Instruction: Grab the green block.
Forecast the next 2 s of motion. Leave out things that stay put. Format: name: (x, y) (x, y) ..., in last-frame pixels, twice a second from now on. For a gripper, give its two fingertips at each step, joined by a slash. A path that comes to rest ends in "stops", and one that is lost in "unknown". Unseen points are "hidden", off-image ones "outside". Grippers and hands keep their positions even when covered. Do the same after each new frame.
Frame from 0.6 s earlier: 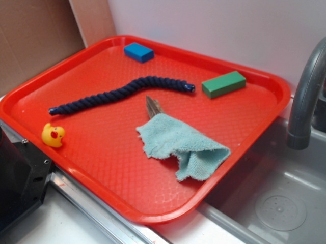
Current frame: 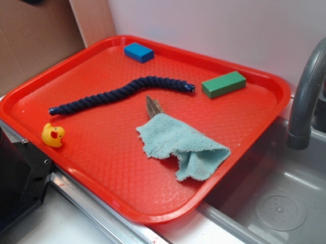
green block: (224, 84) (224, 84) (224, 84) (224, 91) (171, 53)
black robot gripper: outside (157, 43)/(186, 67) (200, 70)/(229, 97) (208, 90)/(231, 113) (154, 52)/(179, 74)

